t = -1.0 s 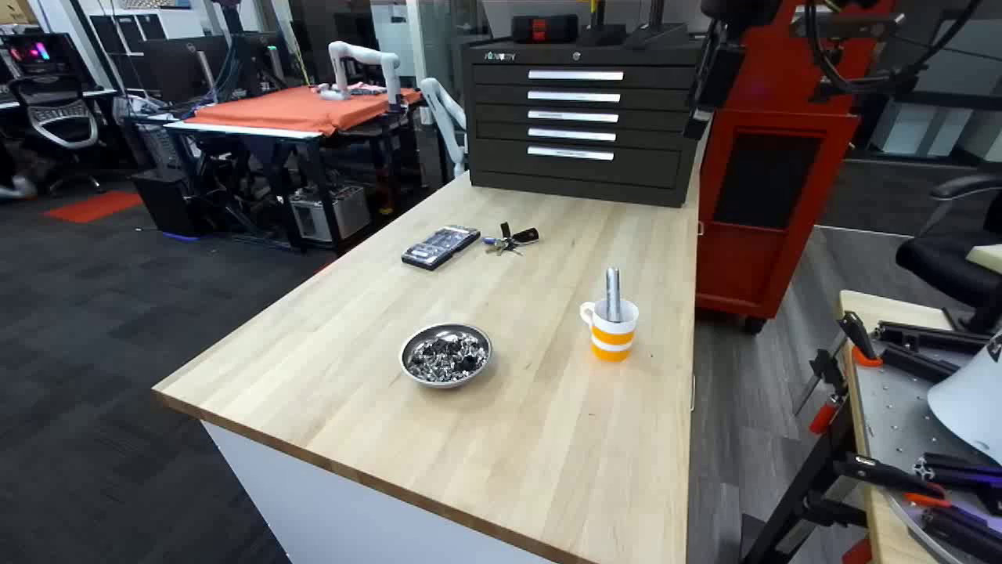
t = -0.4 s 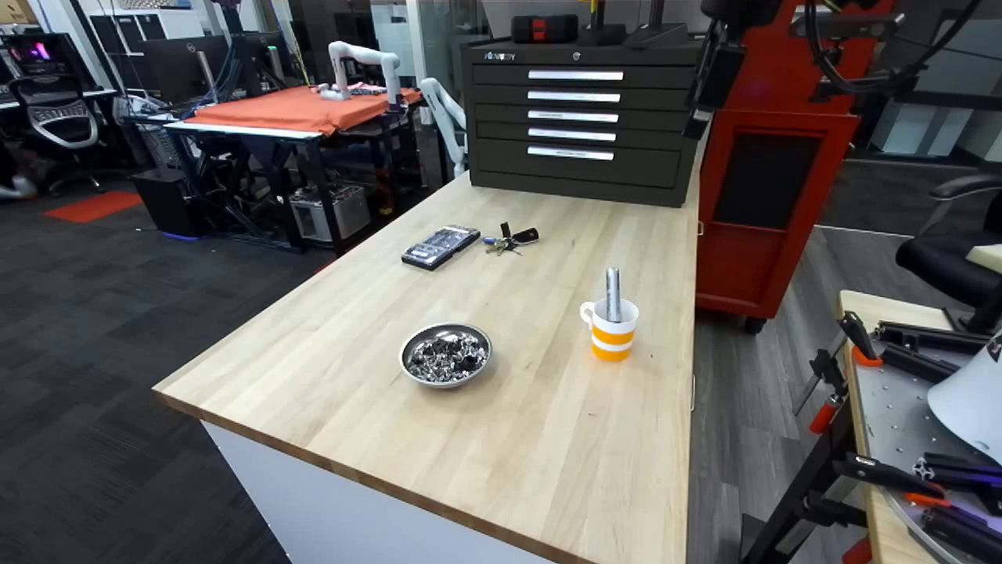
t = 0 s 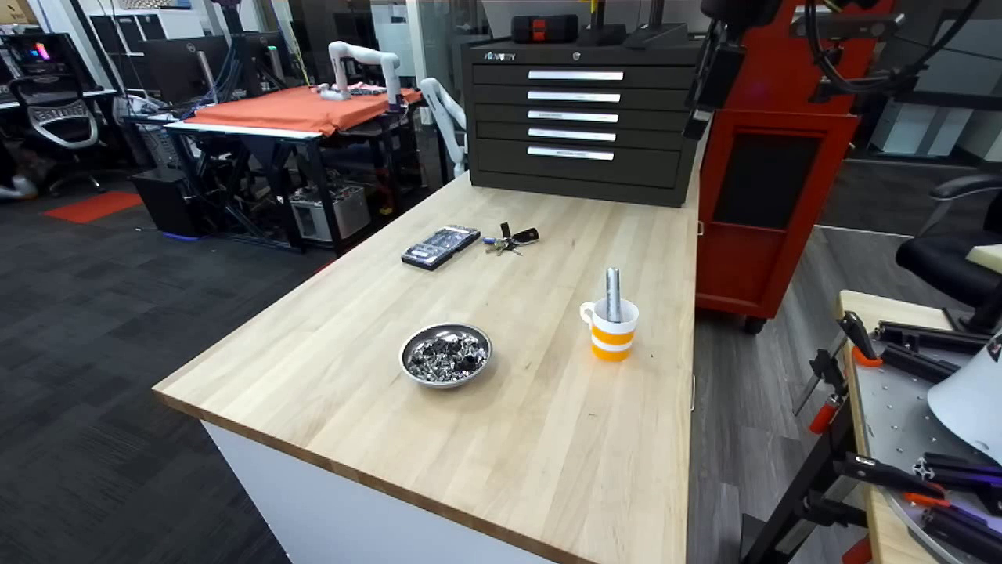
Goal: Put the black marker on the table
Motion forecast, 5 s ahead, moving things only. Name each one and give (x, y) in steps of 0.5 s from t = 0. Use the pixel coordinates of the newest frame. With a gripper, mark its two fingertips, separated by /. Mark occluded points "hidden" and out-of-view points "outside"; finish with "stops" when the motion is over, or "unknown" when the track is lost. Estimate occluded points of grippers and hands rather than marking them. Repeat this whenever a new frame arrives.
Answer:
gripper: (690, 105)/(689, 134) (684, 119)/(682, 143) (659, 160)/(659, 184) (636, 202)/(637, 224) (633, 204)/(634, 226) (635, 226)/(636, 250) (630, 238)/(633, 262) (623, 250)/(629, 274) (615, 256)/(624, 278) (602, 260)/(611, 281) (608, 265)/(618, 282)

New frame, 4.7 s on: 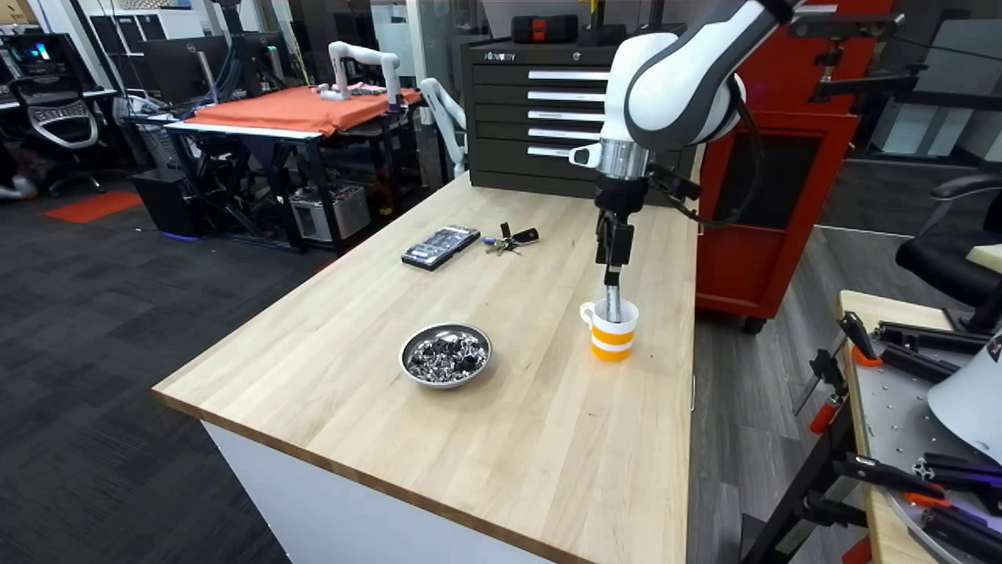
black and gray marker: (614, 307) (614, 307) (614, 307) (613, 306) (611, 304) (608, 288) (606, 272) (609, 255) (623, 234) (632, 229) (624, 255)
gripper: (602, 262)/(610, 282) (610, 266)/(620, 282) (611, 274)/(622, 290) (609, 281)/(617, 293) (605, 284)/(609, 289) (605, 283)/(608, 288) (604, 269)/(607, 273) (598, 221)/(601, 224) (614, 194)/(617, 197) (625, 213)/(628, 217) (626, 224)/(629, 228)

